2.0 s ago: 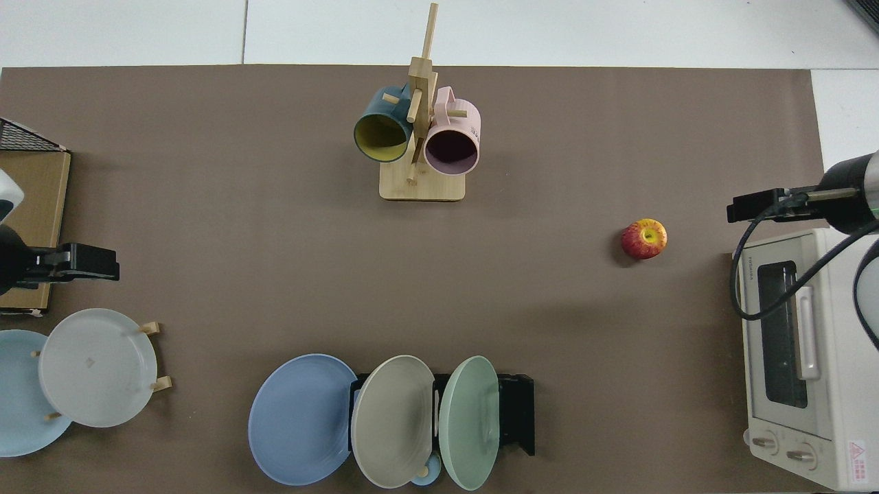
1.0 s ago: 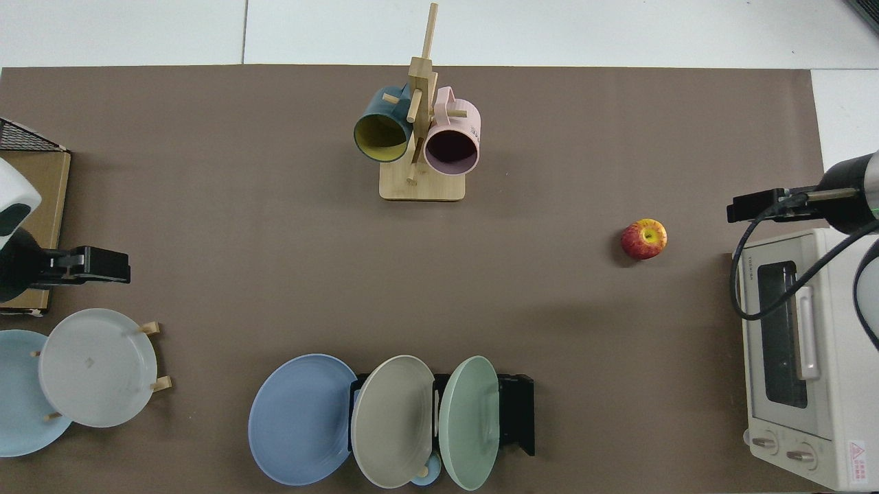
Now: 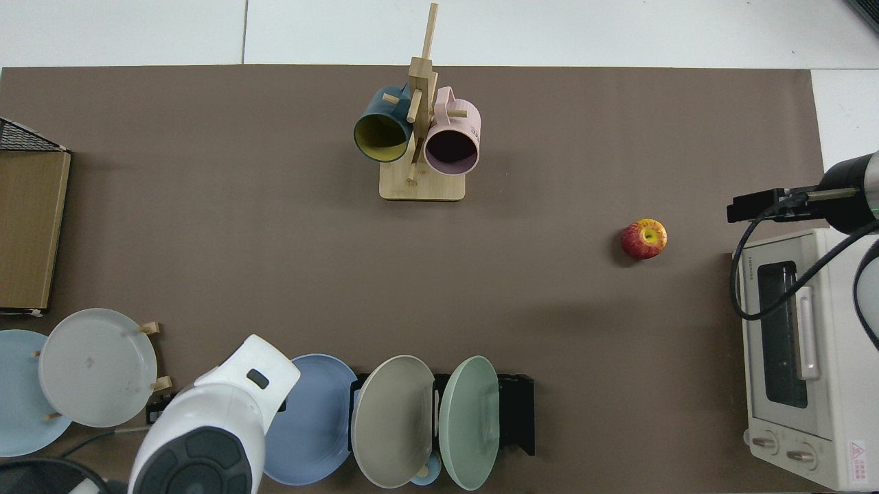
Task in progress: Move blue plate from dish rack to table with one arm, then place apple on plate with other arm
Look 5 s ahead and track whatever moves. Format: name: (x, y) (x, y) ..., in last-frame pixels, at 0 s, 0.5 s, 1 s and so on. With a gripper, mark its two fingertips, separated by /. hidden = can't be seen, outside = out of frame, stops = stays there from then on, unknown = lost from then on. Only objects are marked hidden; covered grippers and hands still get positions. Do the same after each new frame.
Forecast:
blue plate: (304, 419) (304, 419) (304, 419) (304, 419) (300, 418) (290, 413) (287, 369) (326, 288) (415, 285) (439, 283) (438, 287)
robot's left gripper: (257, 386)/(185, 396) (261, 401)/(194, 410) (277, 412)/(224, 418) (264, 416)/(250, 417) (259, 420)/(255, 421) (245, 433)/(240, 434) (205, 374)/(199, 375) (273, 298)/(269, 299) (378, 301)/(375, 303) (397, 300)/(393, 302) (397, 297)/(378, 307)
robot's right gripper: (799, 213)/(732, 215) (799, 213)/(732, 215) (799, 213)/(732, 215) (799, 213)/(732, 215) (799, 213)/(732, 215) (799, 213)/(732, 215) (800, 213)/(732, 215) (789, 212)/(723, 214) (695, 200)/(639, 200) (677, 215)/(626, 217) (669, 232)/(621, 233)

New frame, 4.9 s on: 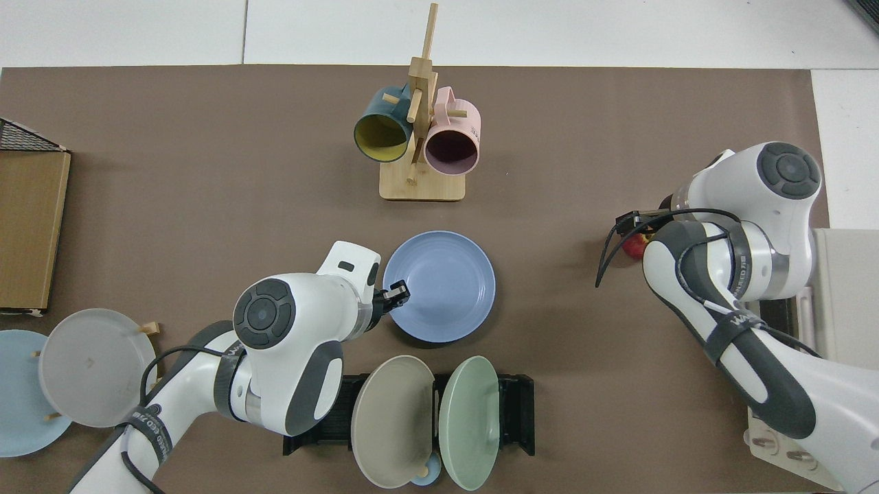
red-yellow apple: (643, 239) (643, 239) (636, 225) (544, 255) hidden hidden hidden (441, 291) stops
robot's left gripper: (397, 300)/(384, 306) (354, 278)/(306, 296) (240, 256)/(176, 270) (101, 263)/(26, 269) (120, 262)/(47, 268) (124, 261)/(51, 267) (124, 261)/(51, 267) (130, 261)/(57, 266) (143, 257)/(71, 262) stops
robot's right gripper: (671, 230)/(623, 231) (658, 238)/(620, 239) (652, 221)/(612, 224) (568, 241)/(526, 243) (491, 287)/(448, 283) (467, 288)/(427, 283) (462, 293)/(423, 288) (471, 283)/(421, 278) (523, 233)/(466, 233) (638, 190)/(577, 196) (750, 171)/(687, 180)

